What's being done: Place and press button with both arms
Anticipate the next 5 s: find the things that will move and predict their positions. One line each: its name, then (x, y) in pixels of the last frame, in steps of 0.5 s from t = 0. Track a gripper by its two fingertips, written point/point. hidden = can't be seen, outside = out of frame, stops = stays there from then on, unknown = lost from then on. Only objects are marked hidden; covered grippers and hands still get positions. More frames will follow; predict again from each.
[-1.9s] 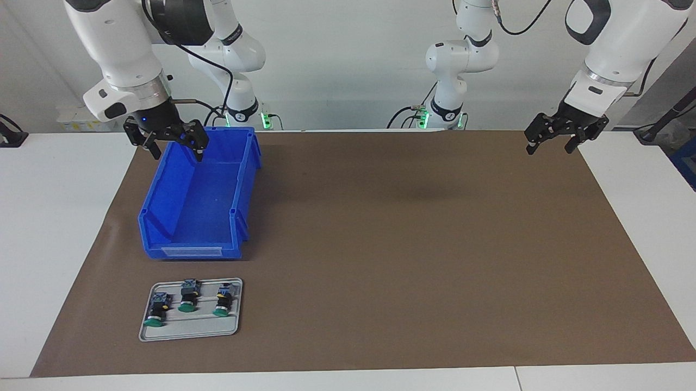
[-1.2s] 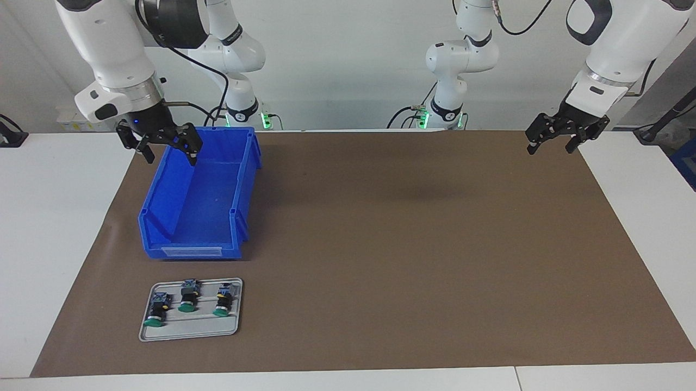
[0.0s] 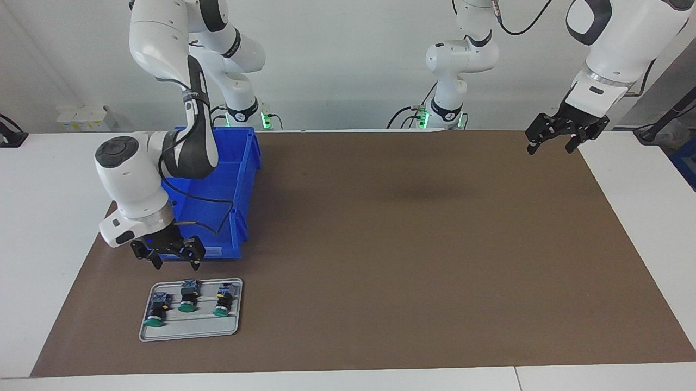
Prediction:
green push button: (188, 295) (188, 295) (188, 295) (188, 295) (181, 297) (213, 275) (258, 247) (323, 225) (370, 222) (392, 218) (397, 218)
robot's right gripper: (160, 266)/(195, 267) (164, 285)/(195, 285) (176, 285)/(204, 285) (177, 289)/(200, 289) (178, 292)/(193, 292) (203, 267)/(217, 270) (262, 237)/(271, 246) (333, 217)/(336, 228) (381, 219)/(381, 230) (401, 209)/(403, 220) (402, 214)/(404, 224)

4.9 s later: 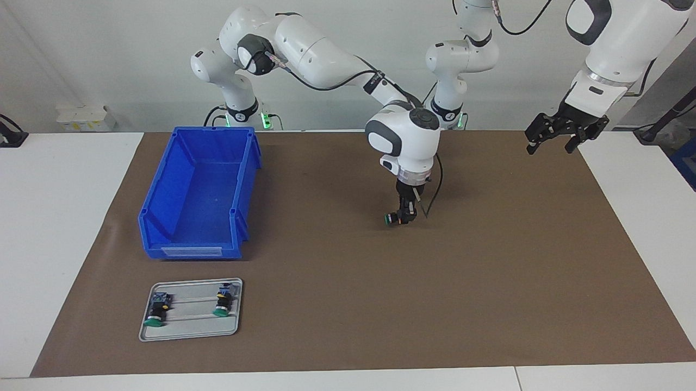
robot's left gripper: (532, 151)/(568, 149) (528, 151)/(565, 150) (517, 151)/(554, 151) (506, 158)/(546, 166) (468, 167)/(503, 184) (433, 196)/(454, 218) (410, 198)/(424, 219) (397, 205)/(406, 227) (392, 208)/(399, 230) (390, 208)/(397, 229) (389, 203)/(397, 226)
robot's right gripper: (403, 213)/(404, 223) (399, 212)/(402, 229) (384, 210)/(387, 232) (323, 192)/(334, 215) (262, 183)/(281, 202) (193, 183)/(225, 191) (158, 172)/(198, 175) (152, 154)/(193, 156) (165, 157)/(205, 157) stops

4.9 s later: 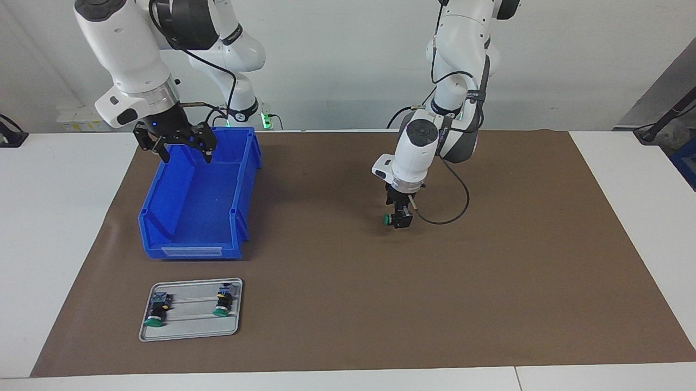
green push button: (397, 219) (397, 219) (396, 218) (396, 216) (397, 216) (400, 215) (403, 216) (410, 223) (418, 226) (424, 224) (424, 217)
robot's left gripper: (389, 205)/(397, 227) (389, 203)/(397, 224) (386, 205)/(394, 226) (382, 204)/(389, 224) (383, 205)/(389, 224) (389, 212)/(393, 224) (393, 215)/(396, 224) (403, 222)/(407, 231) (410, 227)/(416, 236) (421, 221)/(428, 230) (417, 214)/(423, 224)

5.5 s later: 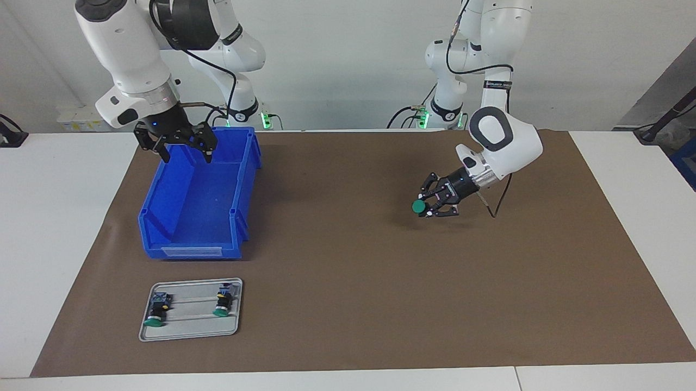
green push button: (422, 209) (421, 203) (420, 197) (408, 199) (394, 205) stops
robot's left gripper: (415, 207)/(420, 216) (406, 195)/(411, 204) (414, 190)/(418, 199) (403, 196)/(408, 205) (383, 201)/(388, 210) (383, 202)/(388, 211) (383, 197)/(392, 215) (383, 193)/(396, 217) (391, 197)/(405, 220) (409, 202)/(425, 225) (440, 222)/(460, 248)

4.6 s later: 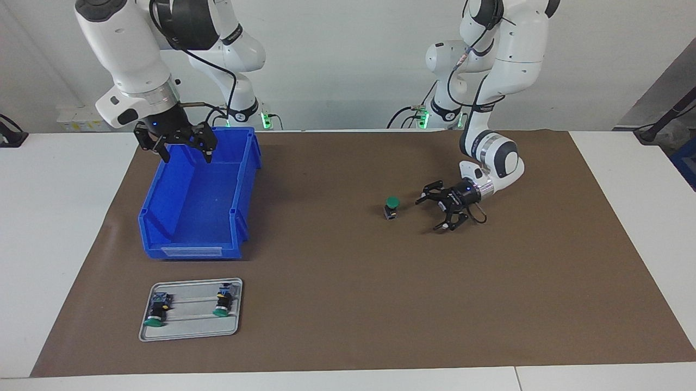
robot's left gripper: (418, 205)/(435, 229) (446, 224)/(466, 251) (471, 212)/(494, 240) (481, 183)/(511, 206) (459, 165)/(493, 175) (440, 160)/(464, 166) (423, 168)/(423, 168) (408, 185)/(408, 185) (400, 199)/(401, 199) (393, 201)/(393, 201) (392, 203)/(393, 203)

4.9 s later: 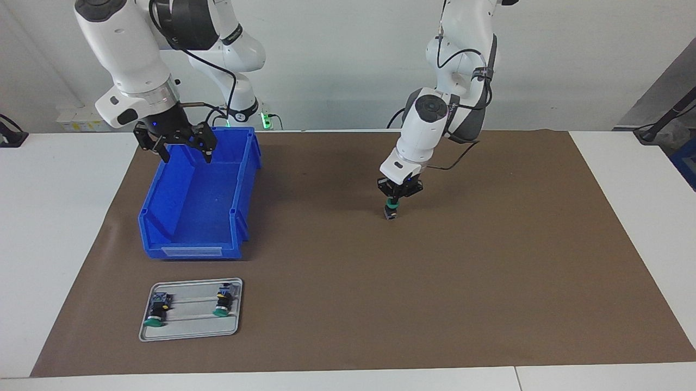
robot's left gripper: (392, 202)/(393, 202) (392, 203)/(392, 203) (405, 196)/(405, 196) (476, 192)/(477, 192) (529, 154)/(529, 154) (528, 161)/(530, 161) (515, 171)/(539, 171) (504, 168)/(541, 170) (500, 168)/(536, 171) (499, 167)/(534, 169) (505, 165)/(541, 167)
robot's right gripper: (169, 160)/(208, 160) (169, 159)/(208, 159) (172, 159)/(210, 159) (204, 156)/(241, 157) (274, 160)/(307, 165) (336, 178)/(364, 188) (365, 187)/(389, 200) (381, 198)/(403, 210) (384, 204)/(403, 214) (387, 207)/(398, 213) (381, 209)/(392, 215)

